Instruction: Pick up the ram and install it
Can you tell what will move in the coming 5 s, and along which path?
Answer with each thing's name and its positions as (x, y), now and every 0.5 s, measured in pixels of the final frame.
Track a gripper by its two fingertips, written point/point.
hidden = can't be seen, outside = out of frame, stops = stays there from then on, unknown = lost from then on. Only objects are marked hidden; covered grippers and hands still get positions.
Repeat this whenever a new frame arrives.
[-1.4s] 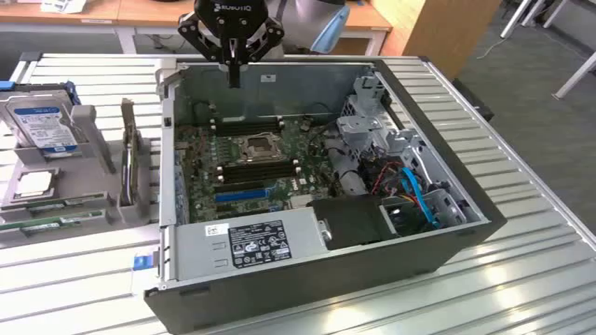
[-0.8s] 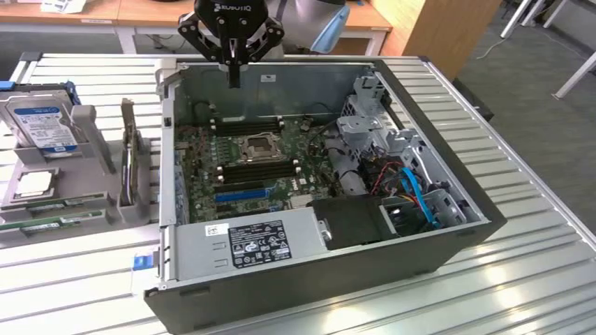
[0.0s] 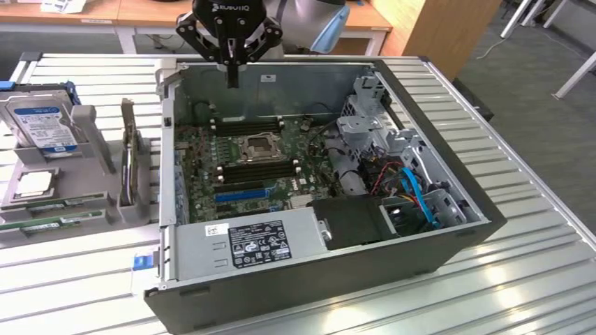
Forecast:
black two-finger gripper: (231, 87)/(237, 87) (225, 88)/(230, 88) (218, 88)/(224, 88) (212, 88)/(218, 88) (205, 88)/(212, 88) (198, 88)/(204, 88) (190, 88)/(196, 88) (182, 88)/(189, 88) (174, 88)/(181, 88) (166, 89)/(172, 89) (156, 89)/(163, 89)

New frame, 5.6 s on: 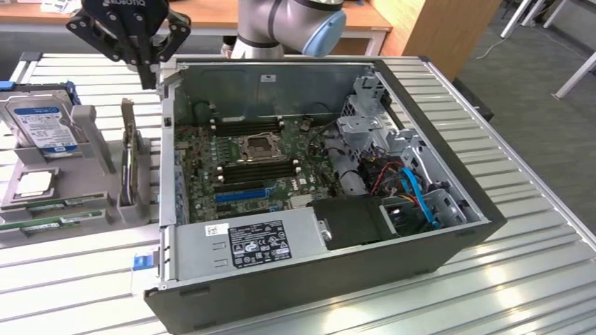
black two-finger gripper: (145, 89)/(153, 89) (135, 89)/(143, 89) (124, 89)/(132, 89) (114, 89)/(122, 89) (104, 89)/(112, 89) (95, 90)/(102, 90) (86, 90)/(93, 90) (76, 90)/(84, 90) (67, 90)/(74, 90) (57, 90)/(65, 90) (48, 91)/(55, 91)

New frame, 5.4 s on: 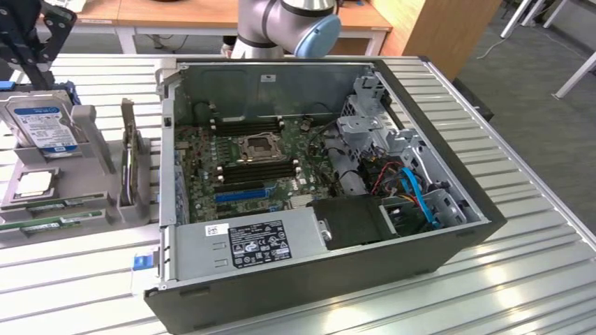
black two-finger gripper: (40, 91)/(48, 91) (31, 92)/(39, 92) (21, 92)/(30, 92) (20, 92)/(28, 92) (20, 92)/(28, 92) (20, 93)/(28, 93) (18, 95)/(27, 95) (17, 98)/(25, 98) stops

